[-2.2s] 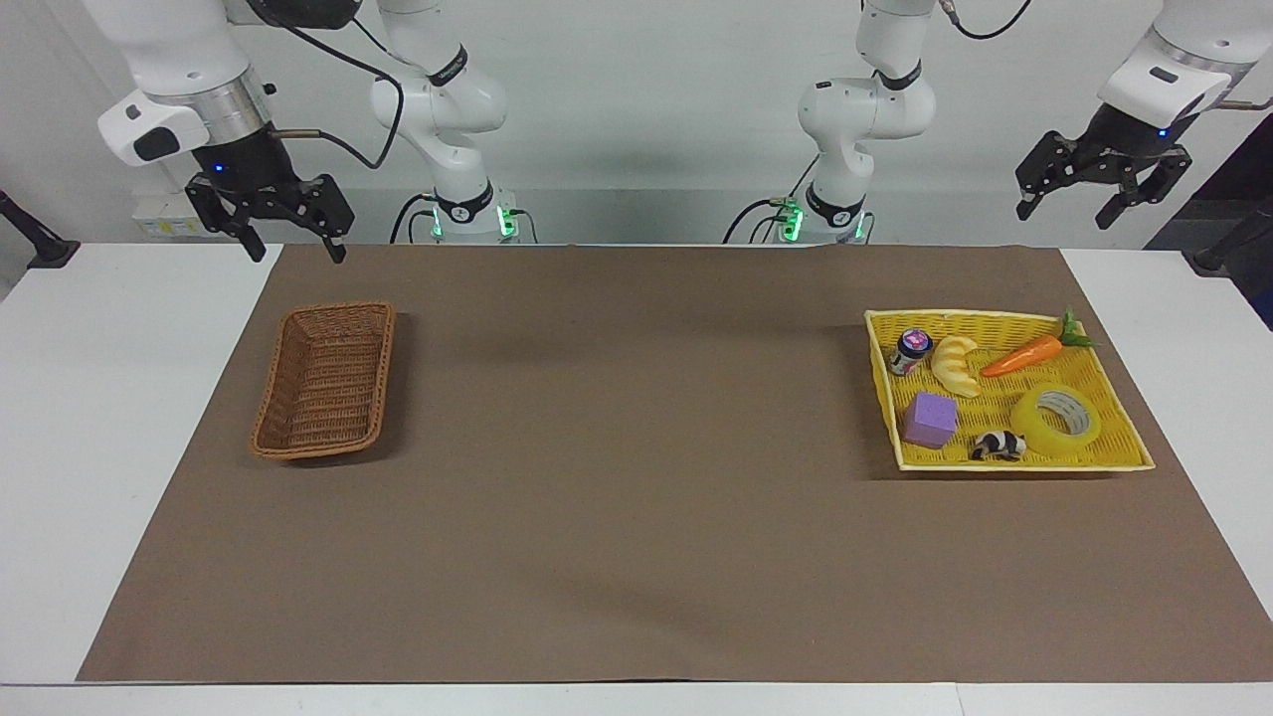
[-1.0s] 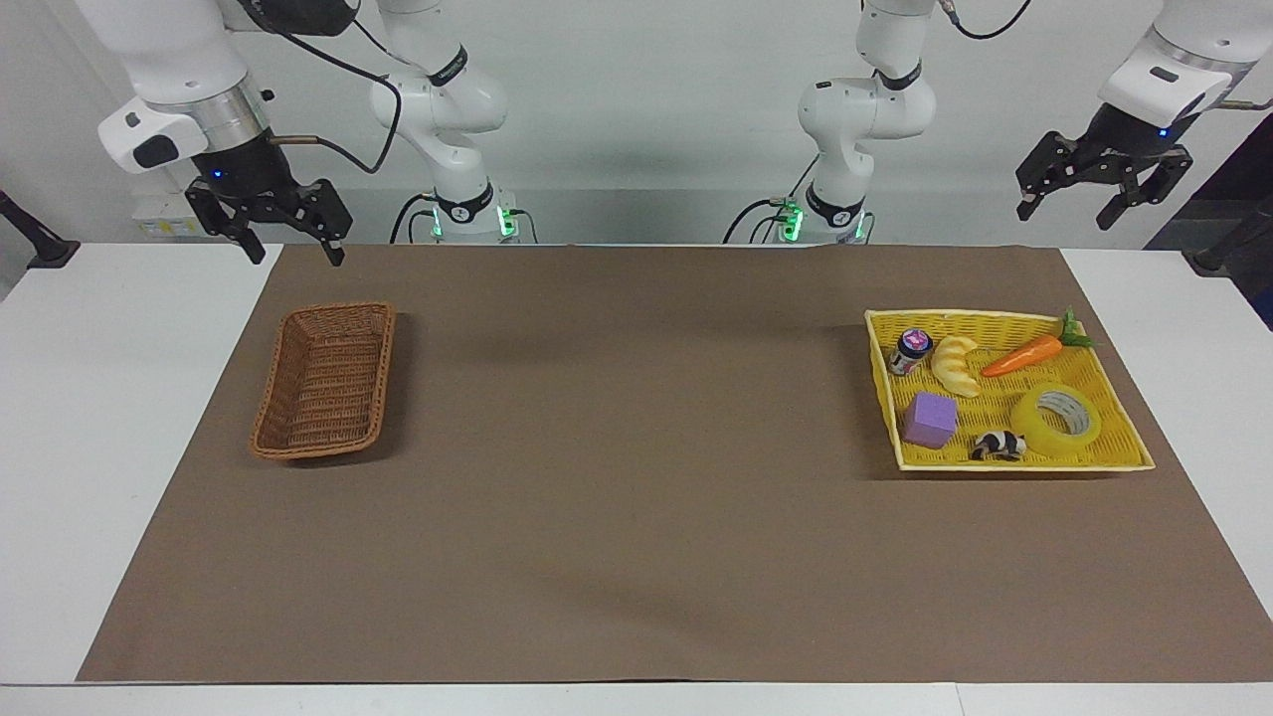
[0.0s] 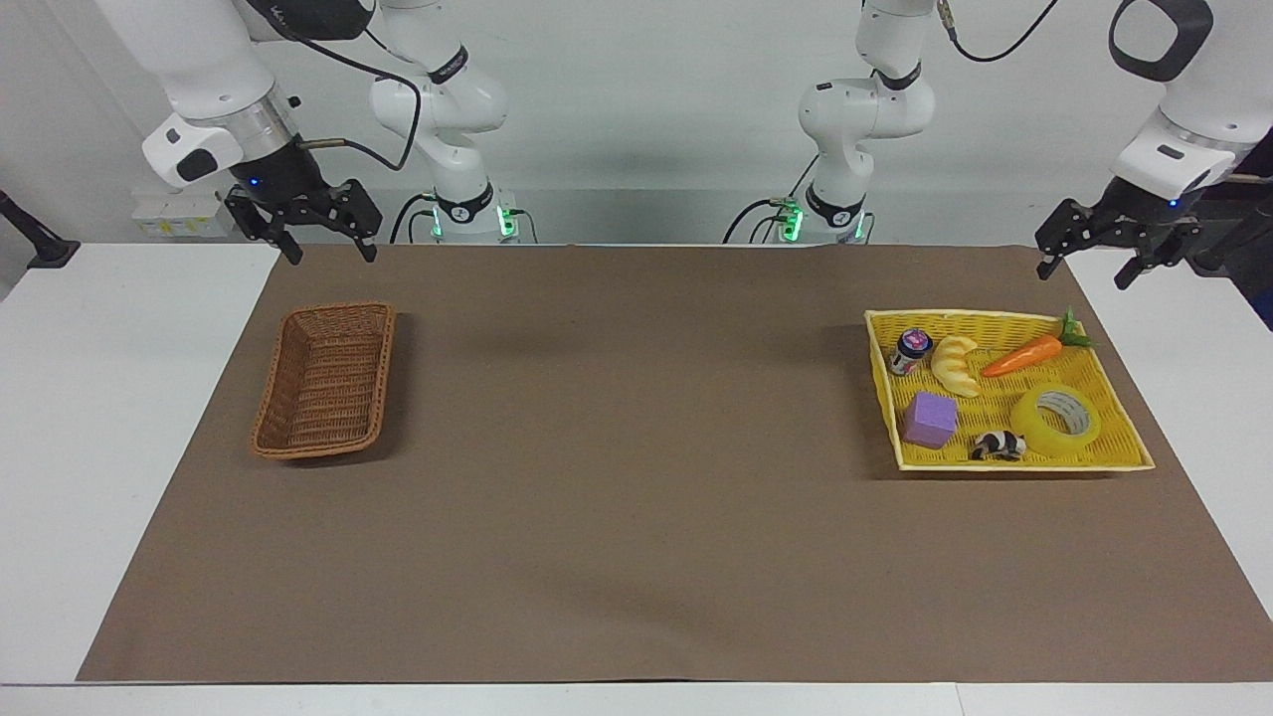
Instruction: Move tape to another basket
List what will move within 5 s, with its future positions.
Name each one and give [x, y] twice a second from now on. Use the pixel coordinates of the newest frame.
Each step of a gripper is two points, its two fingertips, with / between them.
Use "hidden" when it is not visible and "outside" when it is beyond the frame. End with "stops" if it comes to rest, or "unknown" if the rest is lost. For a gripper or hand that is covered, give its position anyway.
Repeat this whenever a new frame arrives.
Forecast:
yellow tape roll: [1056, 418] [1056, 418] [1056, 418] [1056, 418] [1055, 418] [1055, 410] [1023, 392] [923, 388] [815, 392] [720, 380] [674, 364]
robot's left gripper: [1047, 275]/[1119, 284] [1074, 339]/[1143, 349] [1080, 397]/[1144, 406] [1070, 414]/[1131, 423] [1064, 422]/[1098, 428] [1085, 421]/[1099, 422] [1060, 393]/[1075, 395] [949, 396]/[962, 397] [830, 396]/[843, 395] [740, 380]/[752, 378] [691, 358]/[702, 356]
robot's right gripper: [300, 259]/[369, 257] [357, 290]/[420, 281] [440, 309]/[495, 293] [508, 316]/[555, 294] [570, 319]/[612, 295] [581, 315]/[619, 290] [583, 314]/[620, 289] [589, 311]/[627, 286] [588, 323]/[631, 300] [621, 343]/[666, 322] [625, 364]/[671, 347]

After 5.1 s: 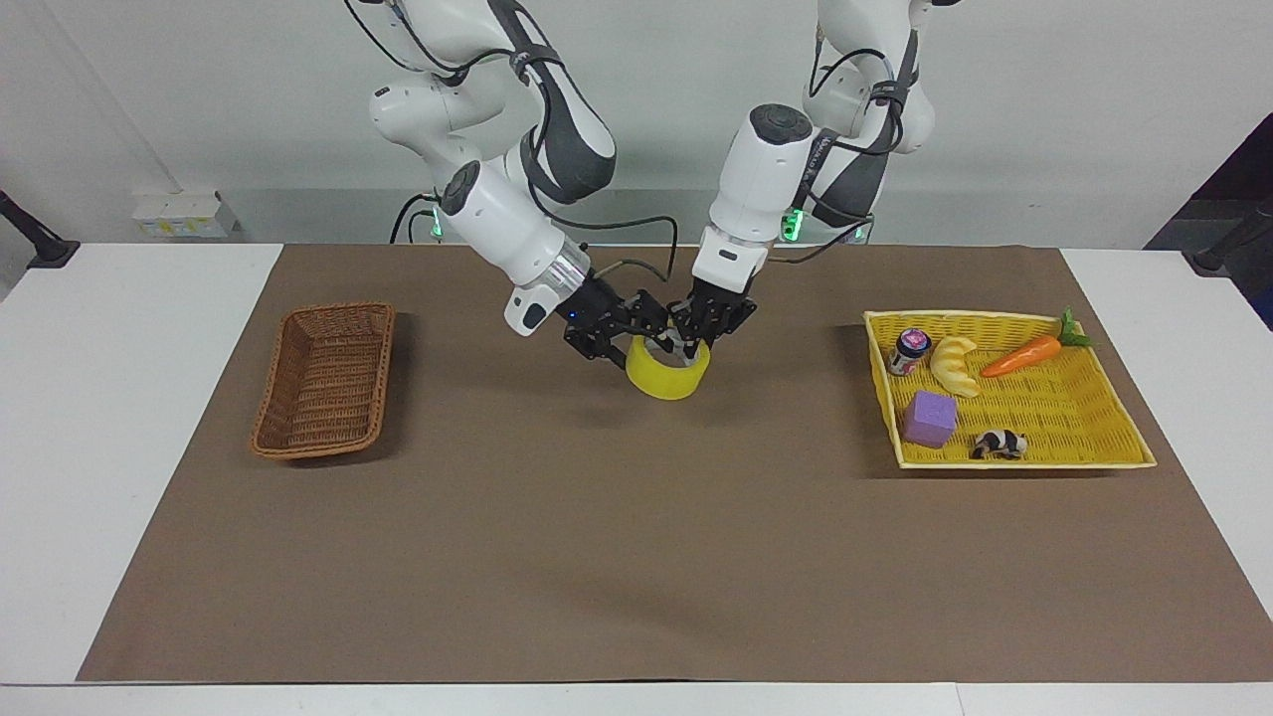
yellow tape roll: [668, 362] [663, 357] [664, 357] [650, 363] [590, 371] [470, 365] [381, 354] [329, 355] [312, 364] stops
robot's left gripper: [689, 356]/[700, 355] [683, 352]/[694, 350] [672, 349]/[706, 344] [716, 354]/[770, 351] [858, 332]/[919, 338] [983, 281]/[1056, 287] [1012, 246]/[1088, 251] stops
robot's right gripper: [627, 365]/[670, 348] [638, 369]/[655, 363] [644, 370]/[648, 369] [642, 372]/[645, 371] [575, 384]/[578, 383] [456, 375]/[459, 374] [364, 365]/[367, 364] [300, 359]/[304, 359] [288, 369]/[318, 367] [258, 364]/[315, 360] [242, 341]/[303, 337]

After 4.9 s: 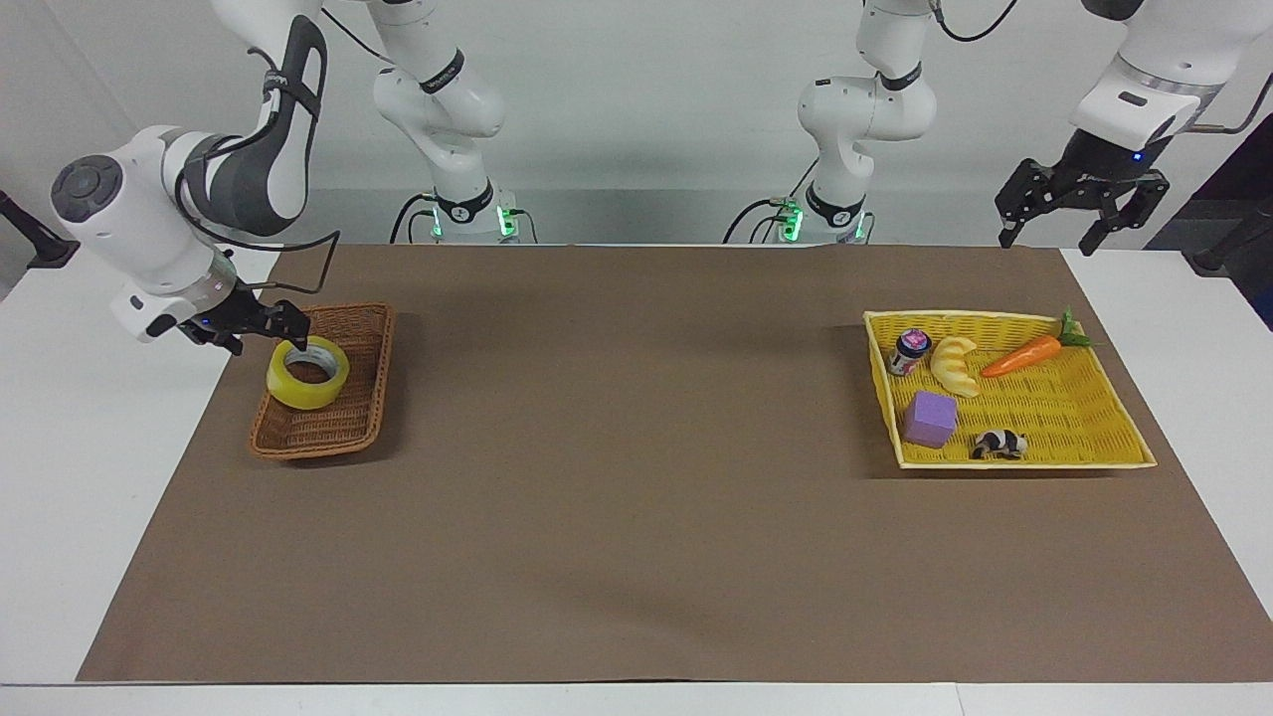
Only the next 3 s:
robot's right gripper: [242, 350]/[302, 346] [248, 337]/[309, 332] [281, 338]/[350, 339] [273, 296]/[348, 295] [282, 264]/[356, 263] stops

